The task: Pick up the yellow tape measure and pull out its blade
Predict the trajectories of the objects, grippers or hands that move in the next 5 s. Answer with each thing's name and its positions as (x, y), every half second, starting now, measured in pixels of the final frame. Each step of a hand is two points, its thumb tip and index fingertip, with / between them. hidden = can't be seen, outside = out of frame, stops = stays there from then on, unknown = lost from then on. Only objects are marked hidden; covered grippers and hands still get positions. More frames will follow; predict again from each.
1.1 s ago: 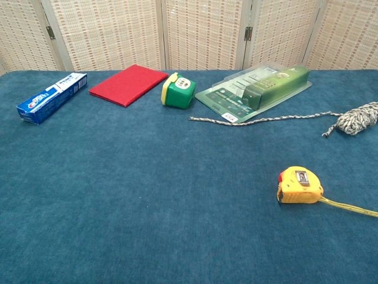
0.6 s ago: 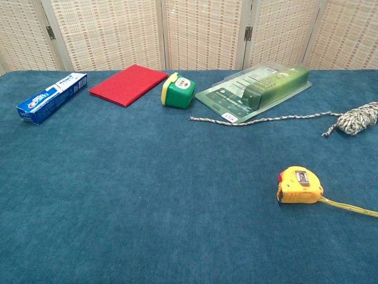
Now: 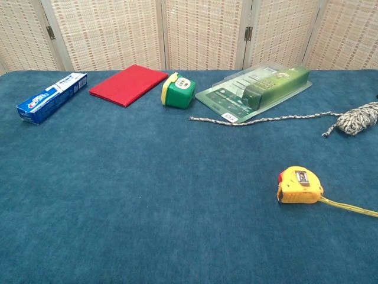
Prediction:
yellow tape measure: (301, 186) (301, 186) (301, 186) (301, 186) (302, 183) (282, 161) (234, 127) (181, 109) (164, 102) (156, 103) (149, 105)
left robot hand: outside outside outside outside outside outside (31, 78)/(45, 16) (85, 80)/(93, 25) (104, 94)/(109, 44) (115, 98)/(116, 50) (126, 104)/(125, 58)
right robot hand: outside (333, 188)/(292, 133) (307, 199)/(269, 152) (308, 202)/(278, 172) (309, 198)/(280, 169) (289, 176)/(262, 146) (239, 142)/(219, 112) (185, 124)/(170, 94) (167, 116)/(157, 87) (159, 116)/(151, 88) (151, 118)/(146, 90)

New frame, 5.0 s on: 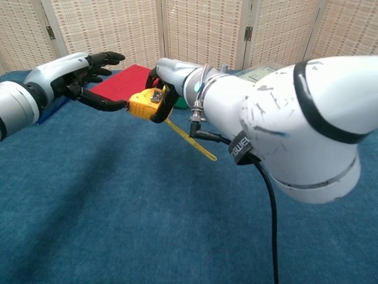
yellow tape measure: (149, 105) (144, 106) (144, 106) (144, 104) (145, 104) (148, 104) (150, 104) (153, 102) (159, 103) (180, 104) (217, 101)
left robot hand: (126, 104)/(125, 58) (134, 105)/(131, 61) (133, 107)/(129, 64) (129, 105)/(124, 63) (127, 106)/(122, 63) (122, 101)/(121, 67) (116, 95)/(121, 77) (111, 89)/(121, 88) (98, 83)/(105, 82) (63, 73)/(71, 76) (34, 66)/(43, 68)
right robot hand: (151, 118)/(146, 90) (144, 119)/(141, 91) (143, 119)/(140, 91) (144, 117)/(141, 89) (145, 117)/(142, 88) (148, 117)/(144, 88) (151, 116)/(148, 89) (155, 115)/(151, 88) (164, 116)/(159, 89) (190, 117)/(178, 91) (233, 114)/(217, 89)

